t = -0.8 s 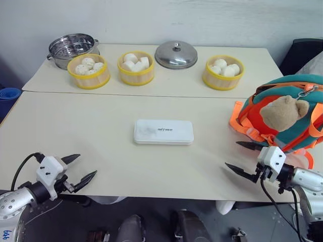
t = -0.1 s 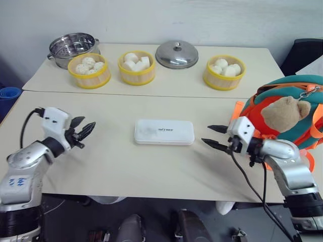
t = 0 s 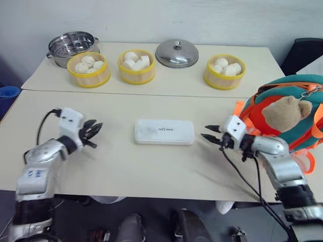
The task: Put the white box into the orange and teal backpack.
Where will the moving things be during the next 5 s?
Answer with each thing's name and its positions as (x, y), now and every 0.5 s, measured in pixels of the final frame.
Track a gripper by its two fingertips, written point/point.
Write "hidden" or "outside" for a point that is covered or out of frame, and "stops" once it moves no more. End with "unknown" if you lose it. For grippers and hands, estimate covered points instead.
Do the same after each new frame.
white box: (164, 132) (162, 131) (166, 143) (168, 152) (169, 155) (169, 156) (168, 153) (170, 154) (183, 149) (173, 152) (155, 138)
orange and teal backpack: (289, 113) (289, 113) (289, 113) (289, 113) (289, 113) (289, 113) (289, 113) (289, 113) (289, 113) (289, 113) (276, 112)
plush bear zipper charm: (284, 113) (284, 113) (284, 113) (284, 113) (284, 113) (284, 113) (284, 113) (284, 113) (284, 113) (284, 113) (234, 98)
left gripper: (103, 123)/(97, 120) (132, 126)/(131, 125) (135, 142)/(134, 140) (121, 152)/(118, 151) (128, 155)/(124, 156) (144, 151)/(140, 155) (159, 147)/(156, 152) (162, 152)/(159, 155) (171, 154)/(169, 149) (161, 157)/(159, 152) (146, 145)/(144, 140)
right gripper: (200, 134)/(204, 127) (191, 128)/(192, 127) (196, 139)/(197, 138) (206, 153)/(207, 151) (205, 156)/(207, 155) (201, 153)/(202, 151) (198, 151)/(199, 149) (208, 159)/(209, 157) (263, 174)/(285, 160) (280, 135)/(306, 124) (226, 129)/(242, 119)

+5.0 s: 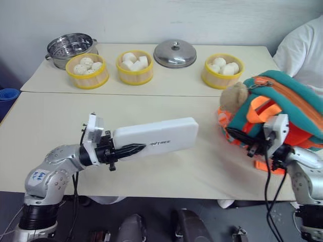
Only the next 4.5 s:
white box: (155, 138) (127, 133) (145, 114) (194, 107) hidden hidden hidden hidden hidden hidden
orange and teal backpack: (276, 112) (246, 128) (235, 128) (237, 124) (235, 122) (232, 116) (230, 113) (231, 112) (231, 110) (224, 111)
plush bear zipper charm: (234, 98) (206, 126) (209, 137) (218, 134) (212, 132) (202, 122) (191, 113) (175, 111) (159, 108) (153, 132)
left gripper: (146, 145)/(144, 140) (120, 140)/(117, 135) (135, 122)/(133, 117) (181, 115)/(182, 107) (210, 114)/(211, 104) (207, 120)/(205, 98) (201, 126)/(193, 96) (184, 116)/(178, 97) (167, 106)/(162, 98) (149, 139)/(145, 123)
right gripper: (226, 129)/(242, 119) (216, 162)/(226, 149) (224, 164)/(230, 151) (227, 154)/(234, 143) (220, 153)/(227, 142) (211, 146)/(218, 136) (207, 139)/(214, 131) (221, 133)/(228, 127) (236, 127)/(241, 123) (225, 131)/(232, 125)

